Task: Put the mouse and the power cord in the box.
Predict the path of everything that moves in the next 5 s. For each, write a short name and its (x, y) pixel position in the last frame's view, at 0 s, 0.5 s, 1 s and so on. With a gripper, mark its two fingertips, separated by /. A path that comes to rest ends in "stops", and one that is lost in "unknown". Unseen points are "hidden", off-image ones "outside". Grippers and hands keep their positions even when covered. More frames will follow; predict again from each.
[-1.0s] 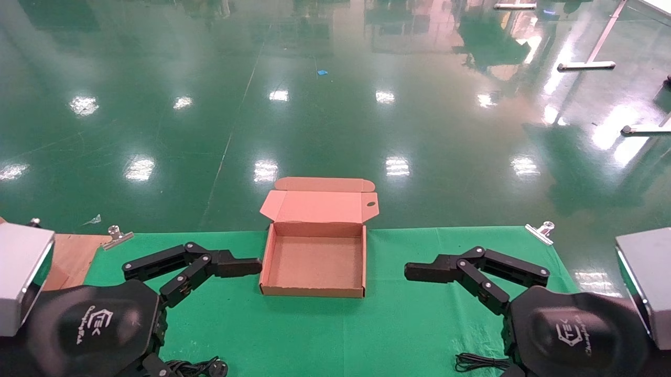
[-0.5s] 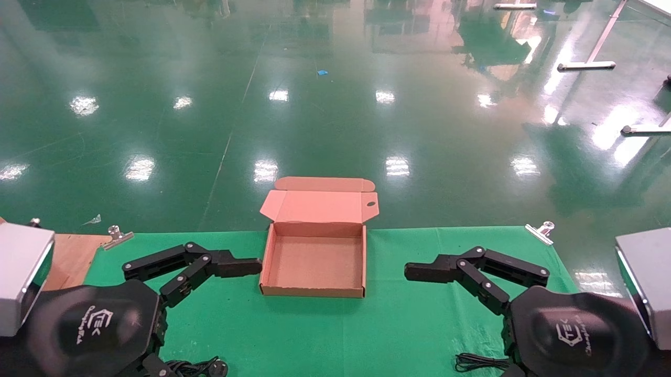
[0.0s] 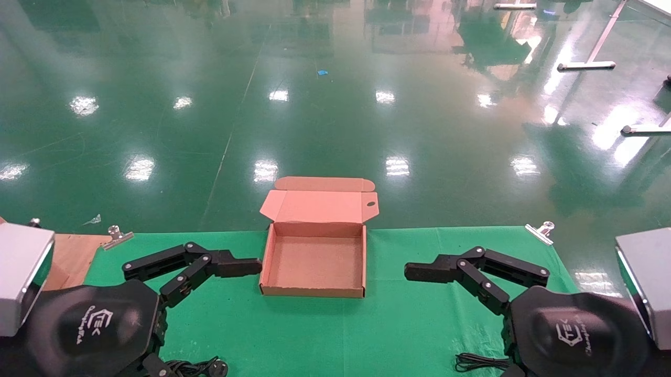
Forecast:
black bundled power cord: (180, 371) (180, 371) (180, 371) (180, 371) (180, 371) (180, 371) (180, 371) (180, 371) (183, 372) (189, 357) (204, 279)
black wired mouse: (512, 372) (512, 372) (512, 372) (512, 372) (512, 372) (512, 372) (512, 372) (512, 372) (512, 372) (512, 352) (478, 275)
robot's left gripper: (249, 373)/(251, 278) (248, 374)/(250, 280) (225, 338)/(222, 279) (176, 354)/(181, 307) outside/(178, 341) outside/(177, 349) outside/(175, 343) outside/(174, 347) outside/(176, 371) (177, 375)/(180, 363) (202, 290)/(204, 280)
robot's right gripper: outside/(412, 299) outside/(413, 301) outside/(433, 350) outside/(480, 341) outside/(481, 334) (497, 372)/(481, 330) outside/(480, 337) outside/(478, 342) outside/(481, 357) (479, 355)/(478, 349) (435, 276)/(434, 272)

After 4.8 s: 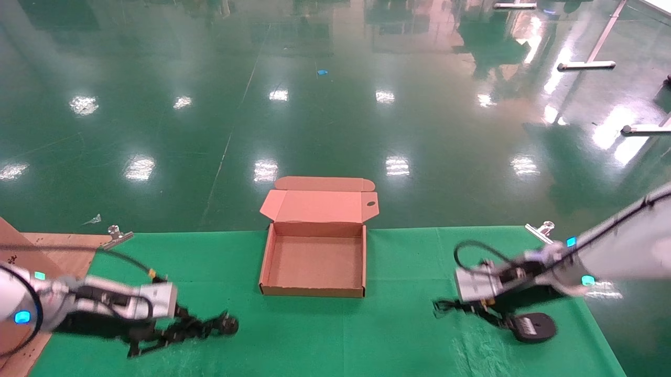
black bundled power cord: (192, 330) (221, 202) (251, 132) (284, 163) (311, 205) (325, 243) (327, 260) (325, 270) stops
black wired mouse: (514, 323) (425, 205) (370, 172) (370, 197) (372, 207) (374, 222) (363, 224) (334, 232) (339, 250) (337, 255) (335, 259)
robot's left gripper: (189, 333)/(191, 322) (220, 208)/(220, 198) (243, 145)/(243, 136) (270, 163)/(269, 154) (304, 207)/(303, 199) (321, 240)/(322, 233) (322, 242)/(323, 230) (284, 222)/(281, 197) (271, 218)/(262, 183) (272, 219)/(263, 183) (278, 209)/(261, 172)
robot's right gripper: (457, 315)/(456, 311) (402, 199)/(402, 196) (359, 149)/(359, 145) (344, 168)/(344, 164) (360, 186)/(360, 183) (367, 192)/(367, 188) (357, 195)/(357, 192) (332, 205)/(332, 202) (322, 228)/(321, 224) (322, 232)/(320, 222) (310, 266)/(312, 237)

